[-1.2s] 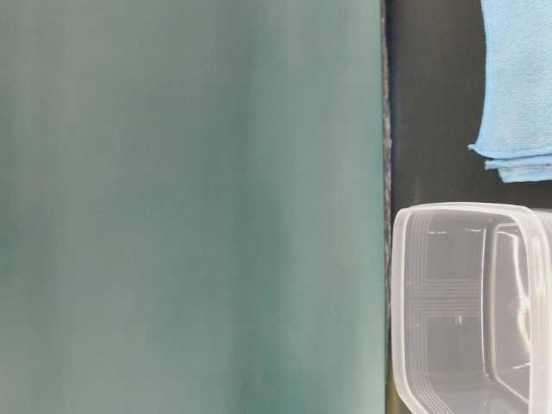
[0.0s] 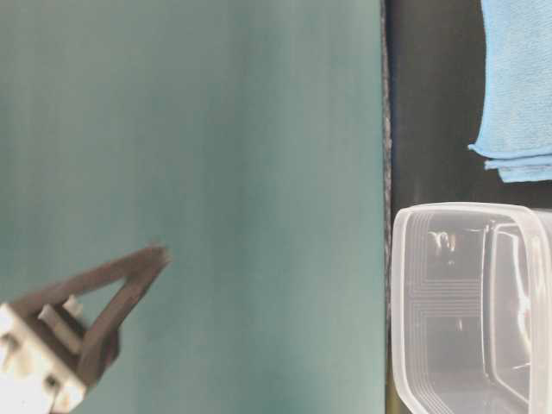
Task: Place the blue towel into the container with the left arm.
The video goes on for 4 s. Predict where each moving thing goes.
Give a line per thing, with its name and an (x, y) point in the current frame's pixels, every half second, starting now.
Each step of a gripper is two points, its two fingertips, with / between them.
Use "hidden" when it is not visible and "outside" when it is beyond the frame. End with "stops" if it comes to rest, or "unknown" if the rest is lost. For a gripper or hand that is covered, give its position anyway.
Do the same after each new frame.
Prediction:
blue folded towel: (520, 86) (520, 86) (517, 87) (504, 89) (490, 91) (346, 131) (282, 243) (319, 304) (337, 306)
black robot gripper: (167, 254)/(163, 249) (345, 139)/(342, 133) (486, 48)/(484, 42) (477, 54)/(475, 48) (469, 60)/(466, 55) (320, 131)/(316, 124) (252, 265)/(248, 258) (285, 331)/(280, 321) (296, 336)/(290, 323)

